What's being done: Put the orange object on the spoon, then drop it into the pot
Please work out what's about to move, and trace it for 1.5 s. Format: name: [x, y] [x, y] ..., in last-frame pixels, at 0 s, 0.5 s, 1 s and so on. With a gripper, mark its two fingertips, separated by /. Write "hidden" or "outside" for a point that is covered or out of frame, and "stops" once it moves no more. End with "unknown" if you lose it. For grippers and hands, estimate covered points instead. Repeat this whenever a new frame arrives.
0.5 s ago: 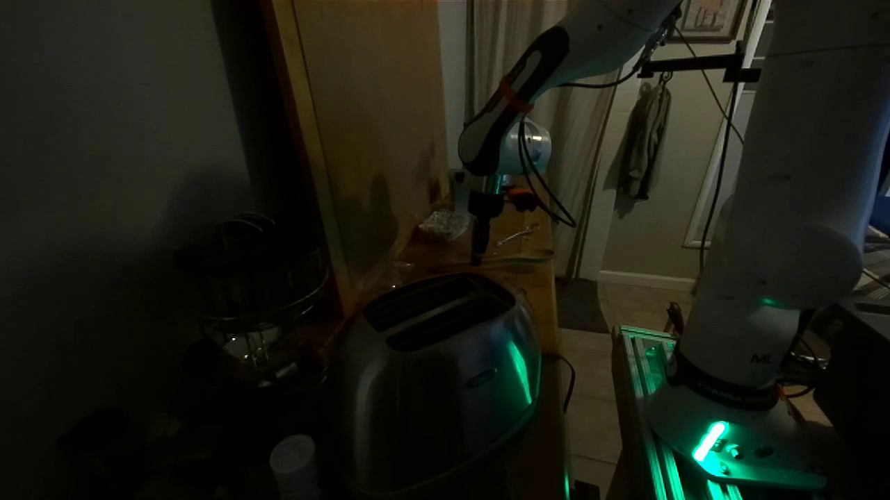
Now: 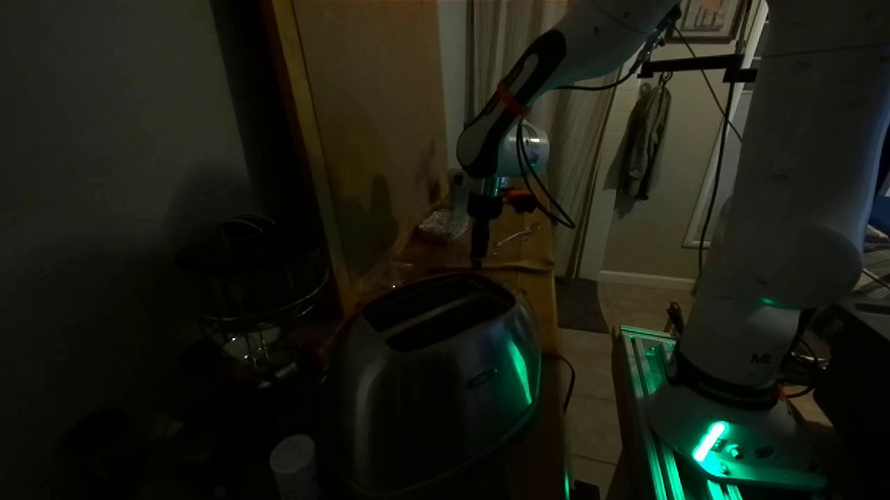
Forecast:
gripper: [475, 258]/[476, 268] [472, 234]/[480, 247] [480, 206]/[494, 215] unknown

